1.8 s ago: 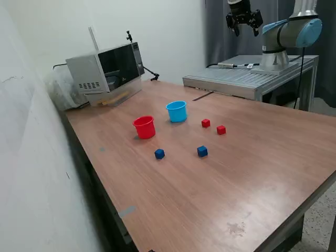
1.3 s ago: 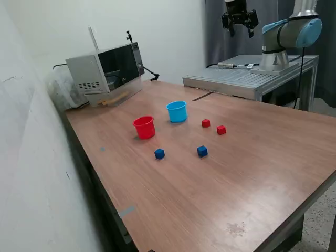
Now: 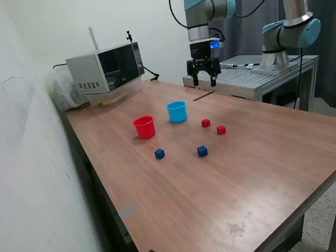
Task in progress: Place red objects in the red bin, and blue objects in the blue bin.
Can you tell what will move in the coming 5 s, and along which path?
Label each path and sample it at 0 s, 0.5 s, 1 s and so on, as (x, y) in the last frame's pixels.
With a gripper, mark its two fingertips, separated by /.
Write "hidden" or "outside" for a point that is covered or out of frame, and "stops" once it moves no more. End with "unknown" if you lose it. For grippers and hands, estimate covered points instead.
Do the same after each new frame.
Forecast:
red cube: (206, 123) (206, 123) (206, 123) (206, 123) (204, 121) (192, 108) (167, 105) (142, 101) hidden hidden hidden
gripper: (197, 86)/(214, 86) (198, 105)/(213, 106) (199, 114)/(214, 117) (200, 119)/(215, 122) (207, 123)/(207, 123) (196, 105)/(196, 105) (169, 90)/(169, 90) (145, 102)/(145, 102) (142, 113)/(142, 113) (141, 107)/(148, 112) (177, 93)/(187, 98)

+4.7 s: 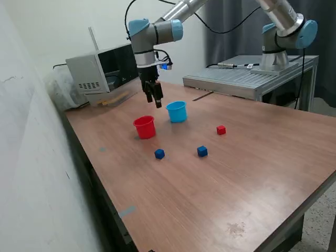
red cube: (221, 130) (221, 130) (221, 130) (221, 130) (221, 130) (221, 130) (221, 130) (221, 130) (208, 117) (173, 96) (147, 96)
gripper: (151, 102)/(159, 107) (196, 91)/(205, 96) (223, 99)/(234, 103) (226, 118)/(239, 124) (212, 120)/(222, 127) (214, 120)/(225, 128) (217, 123)/(228, 131) (223, 130)/(223, 130) (214, 116)/(214, 116) (176, 95)/(176, 95) (146, 96)/(146, 96)

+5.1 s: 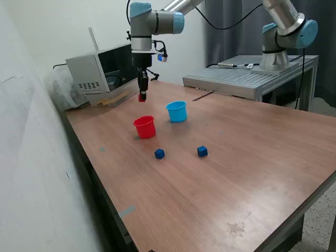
red cube: (142, 98) (142, 112) hidden hidden hidden hidden hidden hidden hidden hidden hidden
blue cube: (202, 151) (202, 151) (202, 151) (202, 151) (202, 151) (202, 151) (202, 151) (202, 151) (201, 150) (193, 141) (178, 111)
gripper: (143, 99)/(143, 99) (142, 113)/(142, 113) (141, 110)/(143, 114) (159, 109)/(168, 117) (175, 113)/(187, 120) (187, 125)/(197, 133) (200, 138)/(213, 147) (200, 142)/(213, 152) (207, 153)/(207, 153) (197, 143)/(197, 143) (175, 106)/(175, 106)

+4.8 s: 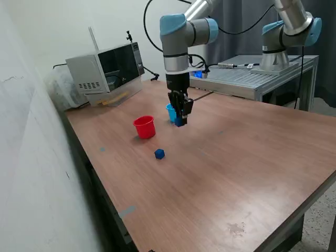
blue cube: (180, 121) (175, 96) (173, 89) (175, 94) hidden hidden hidden hidden hidden hidden hidden
gripper: (182, 121)/(182, 121) (174, 90)/(174, 90) (176, 90)/(176, 90) (175, 95)/(175, 95) (179, 99)/(179, 99) (173, 94)/(180, 100) (165, 94)/(178, 99) (148, 108)/(164, 113) (144, 133)/(161, 137) (148, 146)/(166, 151) (155, 150)/(174, 155)

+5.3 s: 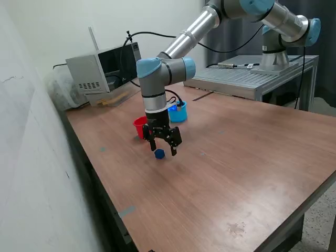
blue cube: (160, 154) (160, 154) (159, 153) (165, 128) (173, 100) (177, 84) (173, 87) hidden hidden hidden hidden
gripper: (155, 151)/(174, 155) (154, 151)/(173, 155) (162, 157)/(162, 157) (155, 137)/(155, 137) (177, 99)/(177, 99) (177, 85)/(177, 85) (175, 91)/(175, 91) (176, 96)/(176, 96) (171, 94)/(181, 99) (174, 84)/(185, 88) (193, 52)/(206, 54)

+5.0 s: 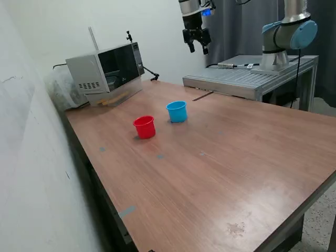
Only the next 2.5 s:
gripper: (193, 52)/(206, 54) (220, 32)/(234, 32) (234, 27)/(249, 25) stops

